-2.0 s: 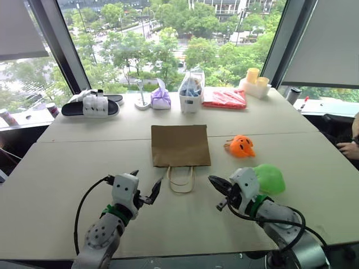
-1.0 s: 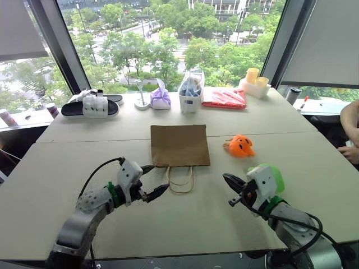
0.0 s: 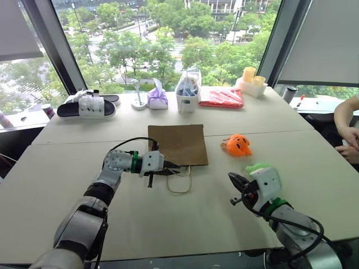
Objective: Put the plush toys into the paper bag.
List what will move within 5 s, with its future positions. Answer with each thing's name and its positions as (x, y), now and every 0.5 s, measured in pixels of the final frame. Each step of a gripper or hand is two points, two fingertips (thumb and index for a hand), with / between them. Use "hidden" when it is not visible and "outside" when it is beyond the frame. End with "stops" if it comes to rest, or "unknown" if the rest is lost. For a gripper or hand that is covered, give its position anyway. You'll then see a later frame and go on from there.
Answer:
brown paper bag: (178, 146) (180, 147) (184, 152) (183, 153) (183, 154) (183, 154) (183, 154) (182, 154) (182, 154) (181, 152) (178, 151)
green plush toy: (265, 178) (261, 176) (262, 176) (262, 176) (263, 176) (264, 177) (264, 177) (263, 174) (251, 160) (196, 156) hidden
left gripper: (180, 167)/(181, 172) (194, 149)/(194, 151) (199, 139)/(200, 141) (199, 131)/(199, 133) (198, 124)/(199, 125) (200, 120)/(200, 122) (202, 126)/(203, 128) (202, 123)/(203, 125) (199, 122)/(199, 123) (197, 114)/(198, 115) (198, 114)/(199, 115)
right gripper: (228, 174)/(229, 173) (201, 168)/(203, 167) (173, 163)/(175, 160) (190, 159)/(192, 157) (207, 155)/(209, 154) (227, 157)/(229, 156) (248, 182)/(266, 174) (248, 174)/(264, 167) (245, 163)/(254, 157) (189, 161)/(197, 154) (167, 152)/(174, 146)

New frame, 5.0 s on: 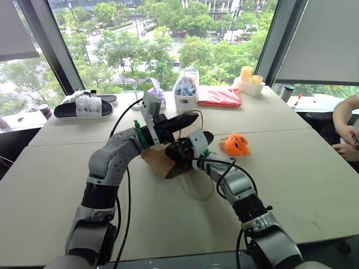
brown paper bag: (178, 151) (178, 155) (176, 155) (174, 154) (175, 154) (175, 154) (169, 147) (168, 150) (168, 151) (170, 150) (179, 146)
green plush toy: hidden (182, 162) (180, 162) (178, 161) (180, 161) (181, 160) (181, 151) (181, 157) (179, 157) (180, 156) (184, 151)
orange plush toy: (236, 145) (235, 145) (233, 144) (229, 142) (215, 147) (201, 152) (185, 140) (186, 141) (181, 142) (182, 141) (187, 139)
left gripper: (198, 114)/(199, 115) (191, 111)/(191, 113) (188, 111)/(189, 113) (187, 109)/(188, 110) (189, 106)/(189, 108) (190, 104)/(190, 105) (193, 105)/(194, 106) (187, 101)/(188, 103) (187, 102)/(187, 104) (188, 101)/(188, 103) (186, 98)/(187, 100)
right gripper: (167, 152)/(174, 146) (192, 149)/(207, 133) (227, 144)/(237, 135) (220, 143)/(227, 135) (208, 147)/(216, 140) (196, 152)/(205, 145) (175, 143)/(182, 135) (187, 141)/(199, 132) (212, 169)/(225, 161) (210, 164)/(217, 156) (215, 146)/(217, 144)
hand on the right: (357, 134)/(355, 147) (357, 134)/(354, 146) (355, 133)/(352, 145) (352, 131)/(349, 143) (354, 132)/(351, 144) (356, 134)/(354, 145) (358, 134)/(356, 146) (357, 134)/(356, 146) (356, 133)/(353, 145) (358, 135)/(356, 147) (358, 135)/(357, 147)

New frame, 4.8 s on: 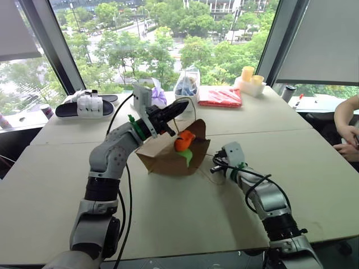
brown paper bag: (173, 149) (189, 141) (192, 146) (195, 149) (198, 150) (196, 150) (200, 150) stops
green plush toy: (183, 154) (186, 147) hidden hidden hidden hidden hidden hidden hidden hidden hidden
orange plush toy: (184, 141) (192, 136) hidden (196, 147) hidden hidden hidden hidden hidden hidden hidden
left gripper: (188, 101)/(188, 103) (183, 94)/(184, 96) (186, 107)/(187, 109) (177, 106)/(185, 113) (152, 121)/(160, 129) (157, 141)/(161, 154) (169, 145)/(172, 162) (165, 142)/(170, 158) (166, 141)/(171, 157) (172, 142)/(176, 157) (177, 145)/(183, 158)
right gripper: (213, 159)/(215, 156) (219, 126)/(220, 124) (214, 127)/(216, 125) (211, 133)/(227, 126) (232, 120)/(251, 110) (233, 153)/(238, 150) (199, 161)/(201, 160) (190, 161)/(191, 159) (189, 160)/(190, 158) (189, 158)/(191, 156) (191, 158)/(193, 156)

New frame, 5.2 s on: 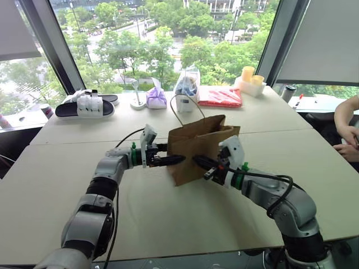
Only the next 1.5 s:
brown paper bag: (202, 150) (204, 149) (203, 152) (204, 164)
left gripper: (179, 147)/(186, 158) (187, 150)/(188, 151) (182, 148)/(183, 150) (182, 156)/(183, 158)
right gripper: (192, 158)/(194, 156) (217, 166)/(219, 164) (248, 162)/(249, 161) (263, 165)/(264, 164)

